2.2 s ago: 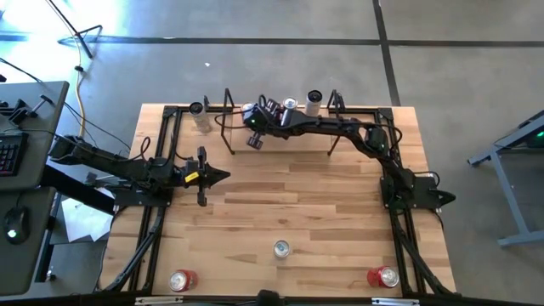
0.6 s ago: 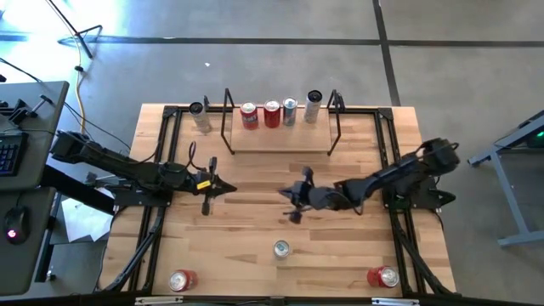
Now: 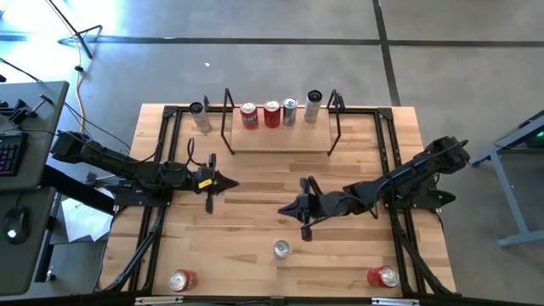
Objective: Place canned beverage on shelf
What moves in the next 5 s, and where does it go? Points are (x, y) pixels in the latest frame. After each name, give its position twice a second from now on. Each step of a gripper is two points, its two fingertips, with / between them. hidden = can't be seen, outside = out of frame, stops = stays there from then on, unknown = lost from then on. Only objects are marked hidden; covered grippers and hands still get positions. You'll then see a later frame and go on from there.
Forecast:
tall silver can with black lid: (200, 117) (200, 117) hidden hidden (200, 117) (200, 117) (197, 120) (193, 136) (202, 156) (222, 165) (241, 173)
robot's left gripper: (239, 184)/(239, 184) (221, 138)/(221, 138) (201, 120)/(201, 120) (190, 117)/(198, 124) (189, 108)/(200, 117) (189, 106)/(201, 114) (190, 108)/(199, 115) (178, 121)/(186, 130) (184, 143)/(191, 153) (208, 155)/(216, 163) (230, 159)/(238, 168)

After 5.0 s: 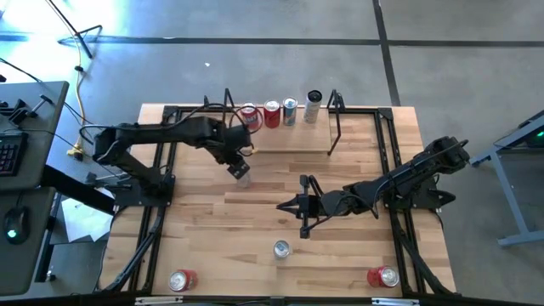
robot's left gripper: (230, 159)/(238, 168) (234, 160)/(242, 169) (234, 160)/(242, 169) (234, 161)/(244, 174) (235, 160)/(244, 174) (241, 154)/(251, 168) (238, 146)/(246, 164) (222, 142)/(231, 161) (217, 152)/(226, 170) (225, 163)/(231, 181) (225, 166)/(231, 184)
robot's right gripper: (277, 207)/(277, 207) (277, 207)/(277, 207) (277, 207)/(277, 207) (277, 207)/(277, 207) (277, 207)/(277, 207) (277, 207)/(277, 207) (277, 207)/(277, 207) (277, 207)/(277, 207) (278, 206)/(278, 206) (274, 200)/(274, 200) (273, 191)/(273, 191)

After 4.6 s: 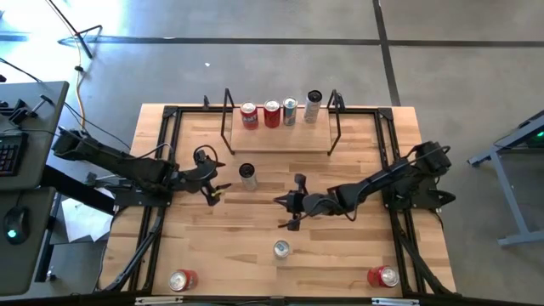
tall silver can with black lid: (248, 177) (248, 177) (248, 177) (248, 177) (248, 177) (248, 177) (253, 175) (274, 156) (299, 134) (314, 124) (317, 122)
robot's right gripper: (274, 199)/(274, 198) (272, 190)/(272, 190) (271, 190)/(271, 188) (263, 187)/(269, 173) (243, 180)/(252, 164) (239, 176)/(247, 162) (244, 176)/(249, 164) (276, 152)/(281, 137) (294, 129)/(299, 116) (309, 121)/(314, 109) (313, 119)/(318, 109)

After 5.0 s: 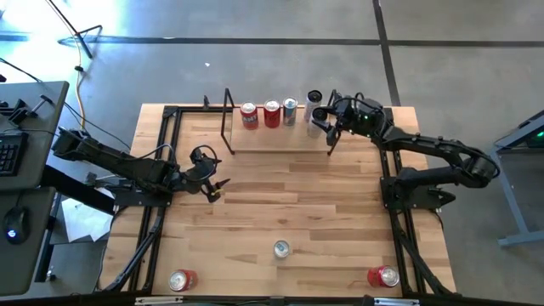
robot's left gripper: (222, 161)/(230, 179) (222, 161)/(230, 179) (222, 161)/(230, 179) (222, 161)/(230, 179) (224, 163)/(232, 180) (231, 167)/(238, 183) (236, 177)/(236, 177) (238, 177)/(238, 177) stops
robot's right gripper: (313, 119)/(318, 109) (309, 121)/(314, 110) (308, 120)/(313, 108) (307, 118)/(314, 104) (305, 110)/(312, 95) (302, 109)/(308, 98) (290, 162)/(290, 161) (298, 214)/(297, 211) (287, 253)/(288, 232) (275, 259)/(280, 236) (276, 256)/(281, 234)

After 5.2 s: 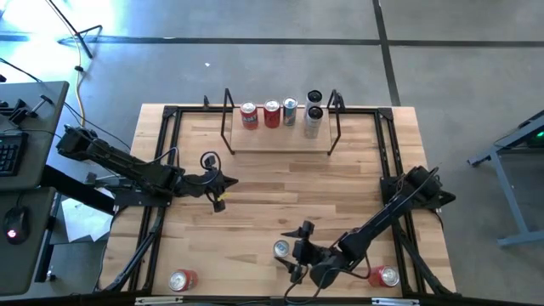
slim blue and silver can: (281, 249) (280, 246) (280, 192) (286, 135) (286, 131) stops
robot's right gripper: (275, 256)/(280, 235) (273, 250)/(275, 236) (274, 199)/(273, 183) (281, 138)/(280, 125) (280, 132)/(280, 120) (281, 131)/(281, 119) (282, 130)/(283, 118) (281, 127)/(283, 112) (281, 125)/(284, 113) (279, 135)/(279, 133) (271, 144)/(271, 144)

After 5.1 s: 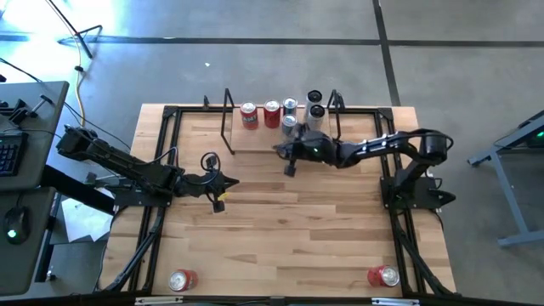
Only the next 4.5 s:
robot's left gripper: (239, 182)/(239, 182) (239, 181)/(239, 181) (239, 181)/(239, 181) (239, 181)/(239, 181) (239, 181)/(239, 181) (239, 181)/(239, 181) (239, 184)/(239, 184) (239, 184)/(239, 184) (240, 187)/(240, 187) (240, 199)/(240, 199)
robot's right gripper: (273, 147)/(273, 147) (290, 154)/(290, 154) (322, 122)/(322, 122) (323, 114)/(323, 114) (318, 117)/(318, 117) (294, 135)/(294, 135) (285, 135)/(285, 135) (288, 132)/(288, 132) (297, 170)/(297, 170) (289, 185)/(289, 185)

